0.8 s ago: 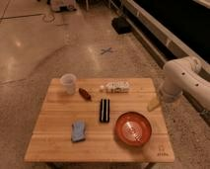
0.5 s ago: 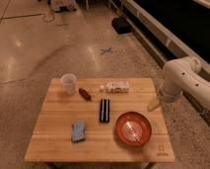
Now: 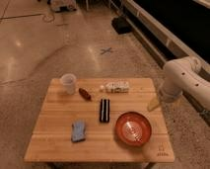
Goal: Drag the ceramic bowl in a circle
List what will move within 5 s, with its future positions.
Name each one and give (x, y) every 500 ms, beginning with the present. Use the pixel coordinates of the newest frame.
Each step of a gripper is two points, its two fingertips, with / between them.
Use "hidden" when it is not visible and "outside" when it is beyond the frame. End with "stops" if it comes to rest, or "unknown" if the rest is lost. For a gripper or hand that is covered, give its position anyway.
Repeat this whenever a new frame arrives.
red ceramic bowl: (133, 129) (133, 129) (133, 129) (133, 129) (133, 129) (133, 129) (133, 129) (133, 129) (131, 130) (132, 136) (130, 135)
robot's right gripper: (170, 106)/(148, 111) (170, 106)/(148, 111) (170, 109)/(148, 114) (170, 116)/(149, 123) (168, 122)/(148, 129) (164, 125)/(144, 132) (159, 125)/(140, 133) (155, 126)/(142, 132) (148, 128)/(143, 131) (146, 128)/(142, 130) (142, 127)/(139, 129)

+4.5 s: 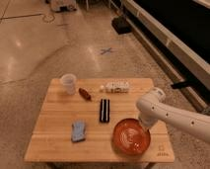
red ceramic bowl: (132, 136) (130, 135) (129, 134) (127, 133) (127, 133) (127, 133) (131, 132) (131, 132) (130, 132) (131, 133) (132, 135)
robot's right gripper: (146, 128)/(142, 130) (142, 127)/(139, 129) (144, 128)/(140, 130) (142, 124)/(138, 126) (145, 123)/(142, 126) (141, 122)/(138, 125) (146, 122)/(143, 124) (144, 120)/(141, 123) (145, 118)/(138, 124) (148, 118)/(140, 126) (147, 116)/(139, 124)

